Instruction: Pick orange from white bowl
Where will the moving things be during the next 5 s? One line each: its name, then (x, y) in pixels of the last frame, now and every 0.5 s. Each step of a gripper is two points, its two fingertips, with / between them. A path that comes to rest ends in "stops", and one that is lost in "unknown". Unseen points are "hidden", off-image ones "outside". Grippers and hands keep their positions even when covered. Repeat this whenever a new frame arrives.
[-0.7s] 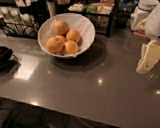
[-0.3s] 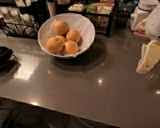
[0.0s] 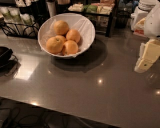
robot gripper: (138, 71)/(134, 27) (117, 64)/(115, 22) (101, 61)/(100, 21) (88, 60)/(87, 22) (74, 58)/(74, 23) (73, 59)/(74, 24) (70, 56)/(72, 26) (66, 52)/(67, 28) (62, 48)/(63, 31) (60, 50)/(62, 31) (57, 53)/(59, 32)

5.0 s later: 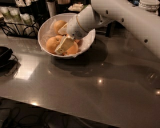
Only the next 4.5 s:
orange: (54, 45) (54, 45) (54, 45) (54, 45) (54, 45) (54, 45) (54, 45) (54, 44) (54, 42) (55, 37)
robot gripper: (57, 53)/(59, 32) (54, 53)/(55, 34) (52, 53)/(54, 35) (51, 52)/(52, 36) (51, 52)/(52, 36) (51, 52)/(52, 37) (51, 52)/(52, 37) (51, 52)/(52, 37) (51, 51)/(52, 35) (52, 47)/(53, 28)

